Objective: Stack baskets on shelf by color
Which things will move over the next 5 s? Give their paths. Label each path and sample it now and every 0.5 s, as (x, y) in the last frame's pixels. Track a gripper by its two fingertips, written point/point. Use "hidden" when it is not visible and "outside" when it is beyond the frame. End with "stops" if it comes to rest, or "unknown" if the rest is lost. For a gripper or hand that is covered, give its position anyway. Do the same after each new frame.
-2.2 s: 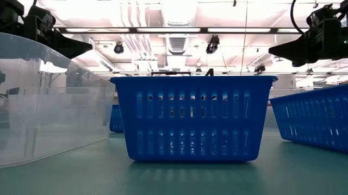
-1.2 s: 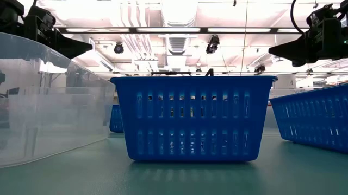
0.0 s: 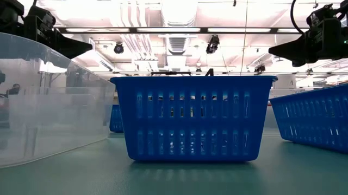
robot's left gripper: (93, 51)/(93, 51) (93, 51)/(93, 51) (93, 50)/(93, 50) (88, 20)/(88, 20) (86, 7)/(86, 7) outside outside outside (127, 53)/(127, 53) (139, 68)/(139, 68) (151, 79)/(150, 79)
robot's right gripper: (262, 53)/(262, 53) (262, 53)/(262, 53) (262, 53)/(262, 53) (261, 50)/(261, 50) (261, 49)/(261, 49) (270, 4)/(270, 4) (271, 4)/(271, 4) (270, 5)/(270, 6) (269, 10)/(269, 10) (269, 11)/(269, 11) (269, 14)/(269, 14)

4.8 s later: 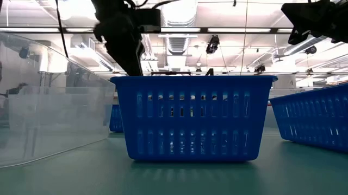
blue slotted plastic basket: (138, 118) (138, 118) (138, 118) (147, 77) (152, 27) (123, 55) (118, 66) (120, 67) (121, 68) stops
robot's left gripper: (144, 76)/(144, 76) (147, 90)/(147, 92) (143, 105)/(143, 107) (152, 90)/(152, 90) (149, 13)/(149, 13) (123, 46)/(123, 46) (118, 59)/(118, 59) (120, 60)/(120, 60) stops
robot's right gripper: (269, 12)/(269, 12) (269, 14)/(269, 14) (269, 15)/(269, 15) (269, 15)/(269, 15) (268, 16)/(268, 16) stops

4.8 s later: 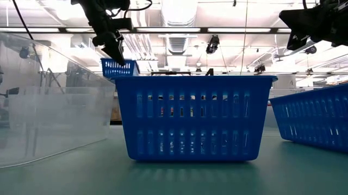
robot's left gripper: (122, 62)/(122, 62) (123, 59)/(122, 60) (139, 43)/(141, 42) (141, 61)/(143, 61) (140, 56)/(141, 56) (150, 5)/(151, 4) outside outside outside outside outside
robot's right gripper: (268, 19)/(268, 19) (268, 19)/(268, 19) (270, 6)/(270, 6) (271, 4)/(271, 4) (271, 4)/(271, 4) (270, 6)/(270, 6) (272, 2)/(272, 2) outside outside outside outside

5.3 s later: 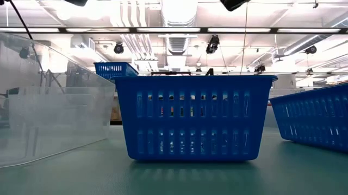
clear plastic bin: (266, 112) (266, 112) (266, 112) (266, 112) (266, 112) (266, 112) (266, 112) (266, 112) (247, 82) (200, 35) (171, 26)
robot's right gripper: (219, 2)/(219, 2) (223, 11)/(215, 18) (224, 10)/(213, 19) (225, 11)/(214, 19) (253, 19)/(241, 29) (267, 32)/(256, 40) (260, 83)/(251, 85) (253, 95)/(252, 95) (240, 51)/(240, 51) outside (160, 17)/(160, 17)

